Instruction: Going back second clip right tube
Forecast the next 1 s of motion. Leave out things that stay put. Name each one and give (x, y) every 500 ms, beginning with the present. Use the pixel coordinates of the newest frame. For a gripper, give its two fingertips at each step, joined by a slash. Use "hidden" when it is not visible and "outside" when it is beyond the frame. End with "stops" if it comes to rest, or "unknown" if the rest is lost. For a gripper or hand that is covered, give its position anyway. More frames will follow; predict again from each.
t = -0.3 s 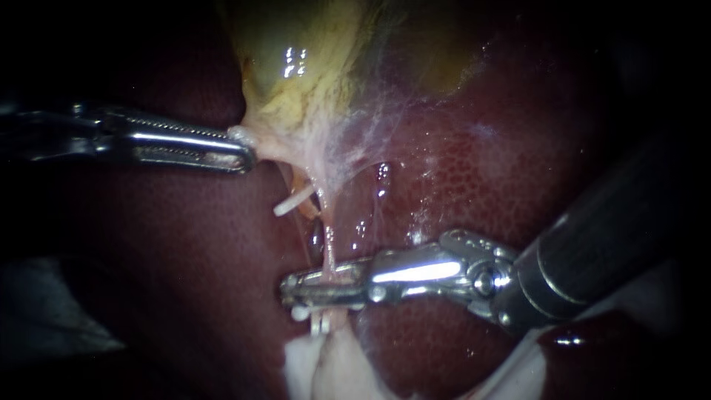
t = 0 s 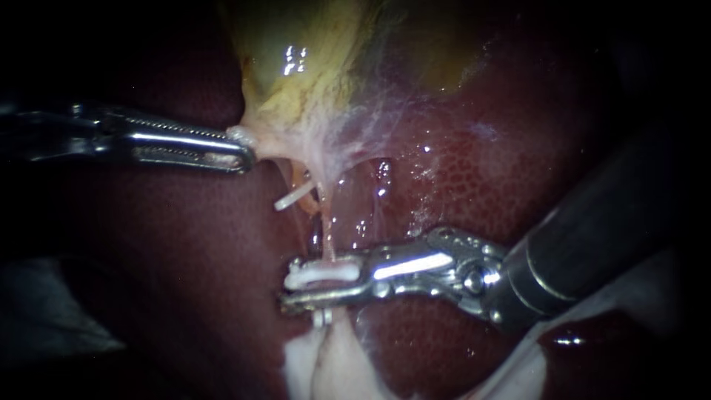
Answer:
right gripper: (280, 302)/(292, 264) (310, 276)/(318, 220) (324, 274)/(339, 217)

